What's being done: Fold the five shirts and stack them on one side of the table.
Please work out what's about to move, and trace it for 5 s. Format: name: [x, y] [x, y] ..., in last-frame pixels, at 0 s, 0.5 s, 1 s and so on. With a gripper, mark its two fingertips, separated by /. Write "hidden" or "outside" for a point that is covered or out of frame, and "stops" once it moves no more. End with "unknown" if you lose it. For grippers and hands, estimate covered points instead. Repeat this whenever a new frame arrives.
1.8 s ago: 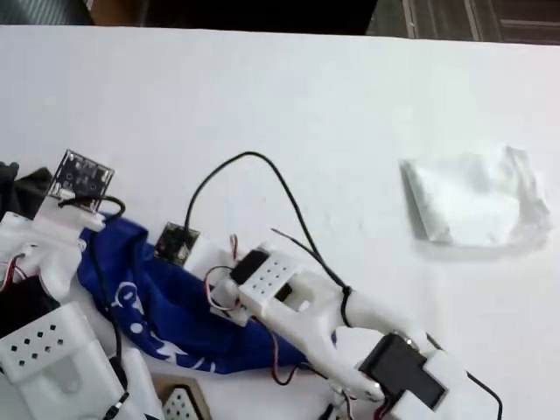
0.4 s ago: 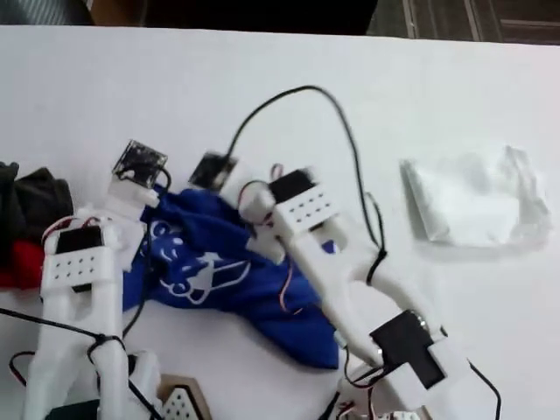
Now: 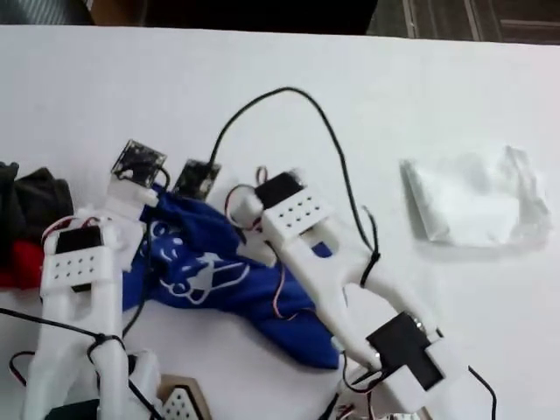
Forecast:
blue printed T-shirt: [238, 265] [238, 265] [238, 265] [238, 265] [238, 265] [238, 265] [238, 264] [238, 263] [235, 249] [237, 232] [248, 233]
left gripper: [145, 213]/[139, 211] [145, 213]/[139, 211] [145, 213]/[139, 211] [145, 213]/[139, 211] [145, 213]/[139, 211] [145, 213]/[139, 211] [145, 213]/[139, 211] [145, 213]/[139, 211] [131, 191]/[124, 188] [103, 176]/[94, 173] [72, 192]/[60, 189]
right gripper: [242, 241]/[262, 215] [242, 271]/[261, 242] [238, 276]/[256, 249] [246, 246]/[263, 224] [250, 233]/[262, 218] [252, 231]/[258, 224] [259, 211]/[264, 205] [264, 201]/[269, 195] [286, 180]/[293, 175] [335, 145]/[344, 140] [400, 133]/[413, 128]

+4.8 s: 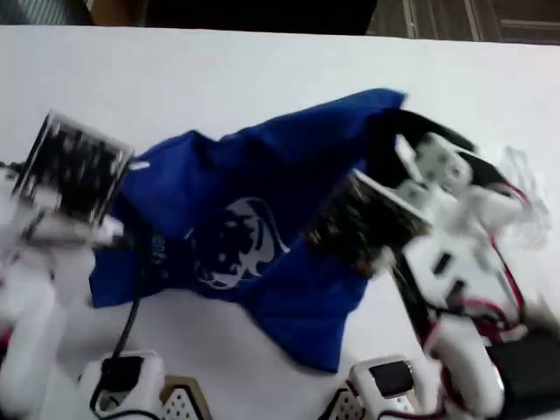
blue printed T-shirt: [245, 223] [252, 247] [258, 265] [257, 255] [256, 244] [255, 234] [254, 226] [254, 221] [256, 237] [267, 265] [267, 267]
left gripper: [77, 179]/[66, 177] [63, 211]/[50, 208] [54, 231]/[39, 228] [62, 207]/[49, 203] [70, 182]/[59, 179] [84, 157]/[74, 154] [122, 131]/[113, 128] [153, 120]/[146, 117] [159, 181]/[152, 177] [153, 263]/[146, 260] [147, 292]/[140, 288]
right gripper: [383, 114]/[396, 110] [425, 161]/[440, 155] [454, 194]/[470, 186] [430, 167]/[445, 160] [407, 140]/[421, 135] [382, 118]/[394, 113] [352, 112]/[361, 107] [330, 113]/[337, 109] [342, 154]/[349, 149] [361, 228]/[367, 223] [361, 305]/[368, 299]

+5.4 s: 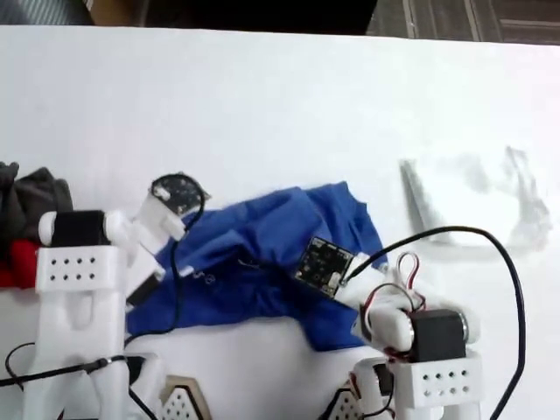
blue printed T-shirt: [267, 267] [266, 267] [266, 266] [265, 266] [265, 266] [265, 266] [265, 260] [264, 248] [262, 245] [259, 241] [260, 235]
left gripper: [140, 297]/[133, 294] [147, 307]/[129, 300] [151, 314]/[125, 304] [163, 325]/[129, 314] [165, 246]/[128, 239] [166, 250]/[140, 246] [153, 232]/[145, 231] [147, 201]/[140, 199] [147, 193]/[140, 191] [146, 184]/[139, 183] [147, 187]/[140, 185]
right gripper: [362, 314]/[369, 308] [357, 306]/[374, 292] [353, 298]/[377, 281] [357, 281]/[384, 262] [346, 222]/[373, 204] [332, 197]/[351, 184] [331, 191]/[338, 186] [330, 181]/[337, 177] [324, 187]/[330, 183] [318, 193]/[324, 189] [335, 178]/[341, 173]

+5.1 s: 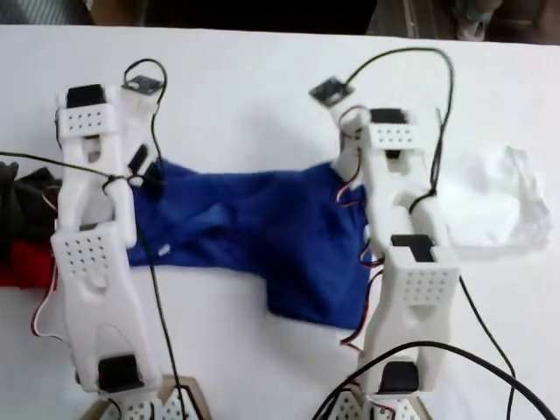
blue printed T-shirt: [261, 233] [263, 213] [261, 213] [261, 213] [260, 215] [259, 216] [258, 217] [259, 219] [260, 220] [260, 220] [258, 216]
left gripper: [147, 188]/[140, 186] [147, 188]/[140, 186] [158, 197]/[130, 190] [150, 240]/[125, 236] [150, 240]/[125, 236] [150, 240]/[125, 236] [152, 236]/[128, 233] [160, 220]/[141, 217] [168, 204]/[155, 201] [165, 194]/[156, 191] [151, 185]/[140, 183]
right gripper: [339, 173]/[346, 169] [345, 143]/[352, 138] [339, 150]/[362, 138] [278, 208]/[302, 192] [295, 210]/[312, 198] [311, 212]/[322, 204] [324, 212]/[331, 206] [327, 203]/[334, 198] [330, 194]/[337, 189] [336, 182]/[343, 176] [344, 170]/[354, 163]

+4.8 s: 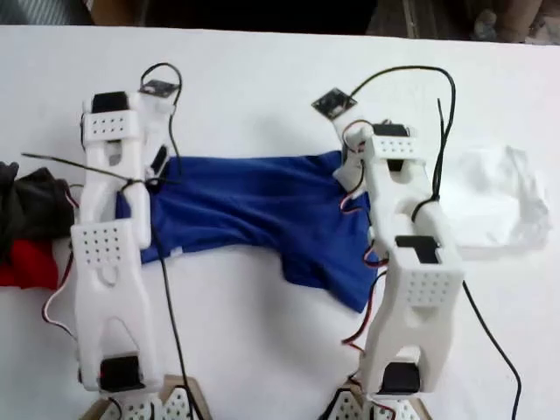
left gripper: [155, 192]/[147, 190] [146, 175]/[129, 172] [136, 208]/[118, 204] [126, 241]/[107, 237] [125, 249]/[107, 244] [129, 239]/[114, 235] [132, 229]/[122, 227] [134, 225]/[125, 223] stops
right gripper: [342, 171]/[349, 165] [346, 169]/[361, 158] [343, 205]/[361, 193] [341, 242]/[362, 227] [329, 260]/[350, 244] [310, 267]/[331, 249] [291, 274]/[311, 255] [284, 281]/[304, 261] [286, 288]/[305, 266] [283, 291]/[302, 269] [279, 286]/[297, 264]

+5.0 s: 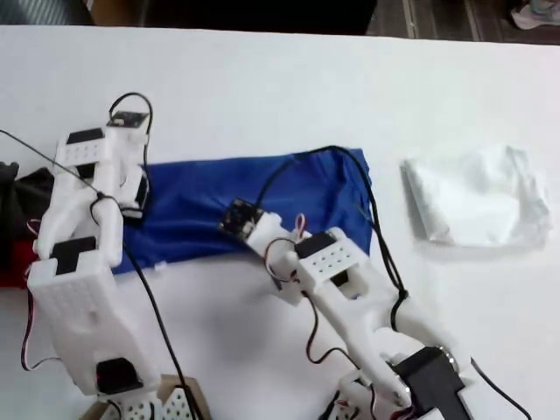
right gripper: [279, 286]/[297, 264] [277, 277]/[295, 255] [280, 270]/[296, 252] [279, 267]/[296, 249] [277, 277]/[296, 256] [281, 275]/[300, 254] [283, 276]/[302, 255] [281, 281]/[300, 260] [277, 274]/[296, 253] [271, 285]/[290, 264] [268, 277]/[286, 256]

